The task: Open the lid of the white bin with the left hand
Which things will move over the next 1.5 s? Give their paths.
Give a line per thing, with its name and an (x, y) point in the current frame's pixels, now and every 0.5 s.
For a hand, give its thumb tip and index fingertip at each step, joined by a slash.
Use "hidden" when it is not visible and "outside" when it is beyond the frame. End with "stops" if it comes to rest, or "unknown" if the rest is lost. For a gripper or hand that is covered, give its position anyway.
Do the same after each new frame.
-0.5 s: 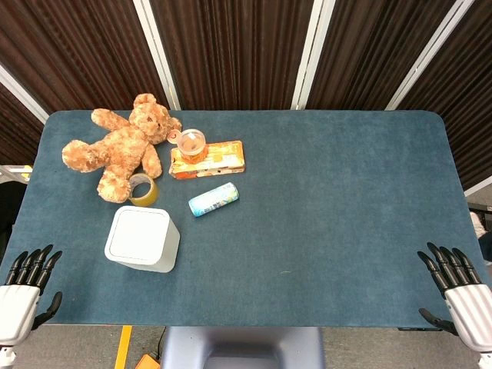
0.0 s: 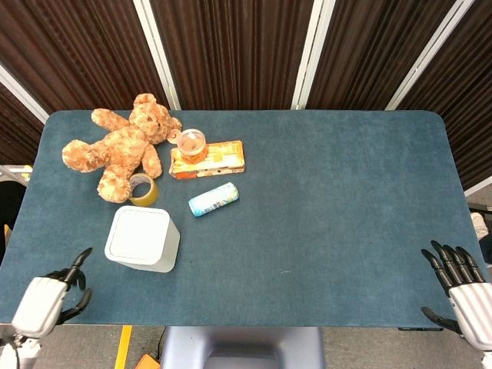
left robot hand: (89, 290)/(91, 249) (131, 281)/(141, 241) (127, 288)/(135, 248) (101, 305)/(108, 266)

